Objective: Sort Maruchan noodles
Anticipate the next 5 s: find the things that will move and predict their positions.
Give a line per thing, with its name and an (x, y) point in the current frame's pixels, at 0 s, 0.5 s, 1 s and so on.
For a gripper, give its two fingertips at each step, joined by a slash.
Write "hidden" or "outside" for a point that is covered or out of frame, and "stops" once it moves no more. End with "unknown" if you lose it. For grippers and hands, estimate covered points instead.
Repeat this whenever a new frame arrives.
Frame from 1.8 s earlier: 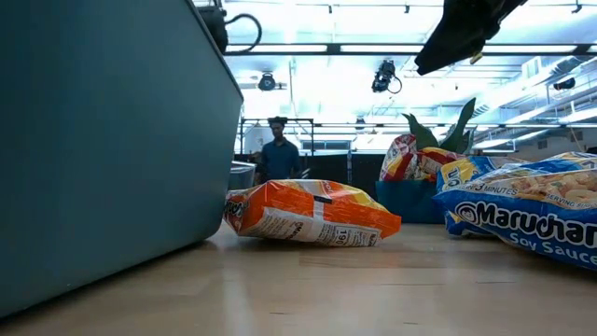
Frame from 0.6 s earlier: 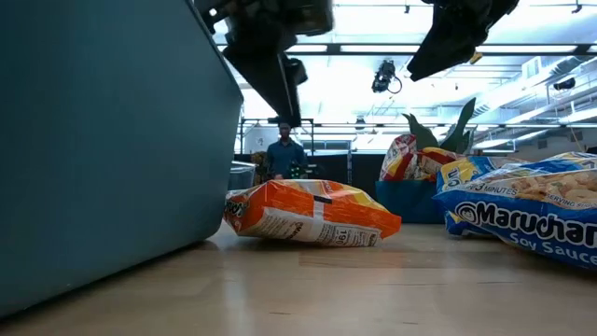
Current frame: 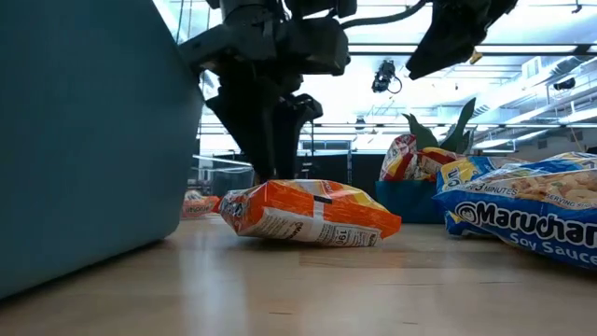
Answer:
orange Maruchan noodle packet: (311, 214) (306, 213) (297, 212) (297, 213) (303, 212) (309, 212) (312, 212) (310, 212) (295, 185) (270, 149) (239, 148)
robot's left gripper: (289, 182)/(270, 180) (297, 194)/(285, 195) (309, 161)/(304, 158) (304, 196)/(290, 198) (296, 197)/(295, 197) (295, 146)/(295, 146) (325, 167)/(308, 166) (315, 201)/(308, 203) (298, 180)/(298, 181) (268, 125)/(268, 125) (234, 96)/(234, 96)
robot's right gripper: (406, 69)/(410, 79) (405, 68)/(409, 78) (404, 66)/(408, 77) (404, 66)/(407, 76) (404, 66)/(407, 76) (405, 67)/(408, 77) (404, 66)/(407, 76) (405, 66)/(407, 77) (405, 66)/(408, 77) (410, 75)/(412, 85) (411, 87)/(415, 96)

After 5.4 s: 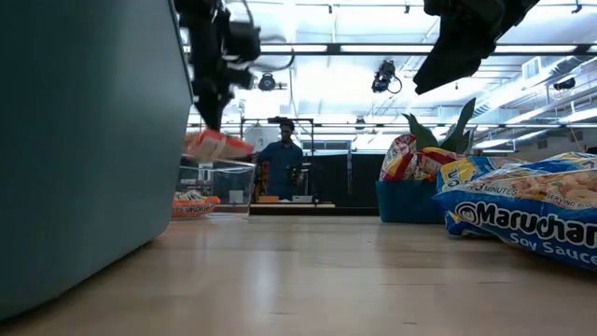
orange Maruchan noodle packet: (215, 147) (211, 161) (208, 176) (205, 190) stops
large gray-green plastic basket: (86, 143) (86, 143) (86, 143) (86, 143) (86, 143) (90, 141) (98, 139) (107, 137) stops
robot's left gripper: (217, 137)/(217, 137) (212, 169)/(211, 170) (221, 140)/(216, 139) (210, 113)/(198, 104) (164, 105)/(145, 90) (127, 139)/(105, 132) (171, 151)/(164, 151) (200, 156)/(198, 157) (204, 146)/(199, 147) (202, 110)/(193, 109) (171, 72)/(166, 64)
robot's right gripper: (413, 83)/(416, 93) (413, 83)/(415, 93) (412, 83)/(415, 92) (413, 82)/(415, 92) (408, 76)/(410, 88) (405, 74)/(407, 85) (400, 71)/(403, 84) (404, 72)/(404, 85) (463, 139)/(456, 147) (479, 166)/(473, 169) (473, 174)/(472, 175)

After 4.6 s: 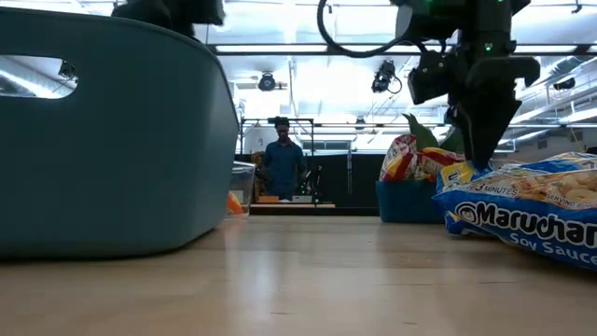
blue Maruchan noodle packet: (492, 199) (467, 190) (359, 128) (276, 50) (194, 22) hidden hidden hidden hidden hidden hidden
robot's left gripper: (199, 102)/(191, 100) (169, 67)/(163, 58) (160, 77)/(154, 69) (162, 72)/(156, 63) (173, 44)/(169, 31) (171, 48)/(167, 35) (172, 47)/(168, 34) (170, 52)/(165, 41) stops
robot's right gripper: (477, 168)/(472, 170) (461, 165)/(461, 165) (367, 86)/(367, 86) outside outside (185, 30)/(185, 30) (194, 45)/(191, 54) (316, 64)/(305, 81) (448, 116)/(430, 137) (496, 144)/(463, 165) (515, 192)/(502, 198)

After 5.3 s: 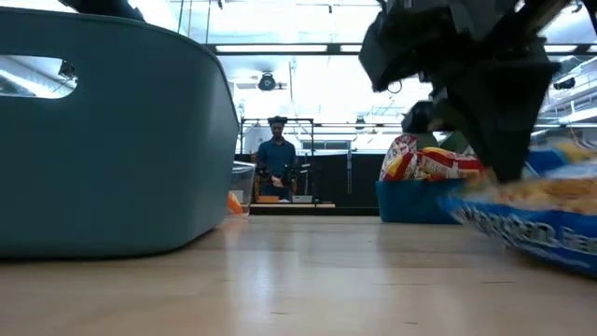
blue Maruchan noodle packet: (539, 212) (380, 114) (240, 31) (177, 19) (140, 39) hidden hidden hidden hidden hidden hidden
blue Maruchan noodle packet: (537, 220) (537, 220) (537, 220) (537, 220) (537, 220) (537, 220) (537, 220) (537, 220) (538, 221) (539, 221) (344, 133)
robot's left gripper: (169, 54)/(164, 45) (181, 36)/(175, 28) (182, 42)/(179, 34) (183, 26)/(182, 13) (184, 35)/(184, 23) (184, 37)/(184, 25) (179, 70)/(179, 63) (180, 81)/(175, 74) (180, 81)/(175, 74) (180, 81)/(175, 74) (171, 58)/(164, 44)
robot's right gripper: (509, 183)/(507, 184) (357, 67)/(357, 67) outside outside (174, 54)/(174, 61) (204, 72)/(212, 82) (358, 77)/(345, 95) (475, 180)/(452, 192) (464, 219)/(442, 223) (467, 233)/(465, 233) (321, 67)/(321, 68)

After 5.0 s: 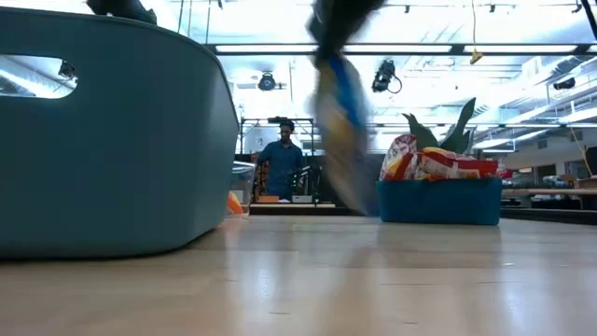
blue Maruchan noodle packet: (344, 133) (219, 28) (149, 42) (98, 101) (65, 95) stops
robot's left gripper: (171, 58)/(164, 44) (174, 19)/(166, 1) (171, 10)/outside (157, 22)/(150, 5) (168, 23)/(160, 8) (153, 43)/(145, 27) (143, 48)/(137, 32) (161, 66)/(158, 54) (163, 92)/(164, 84) stops
robot's right gripper: (321, 67)/(321, 68) outside outside (203, 113)/(201, 117) (261, 58)/(259, 70) (327, 70)/(327, 80) (397, 58)/(395, 71) (450, 72)/(448, 84) (458, 78)/(458, 90) stops

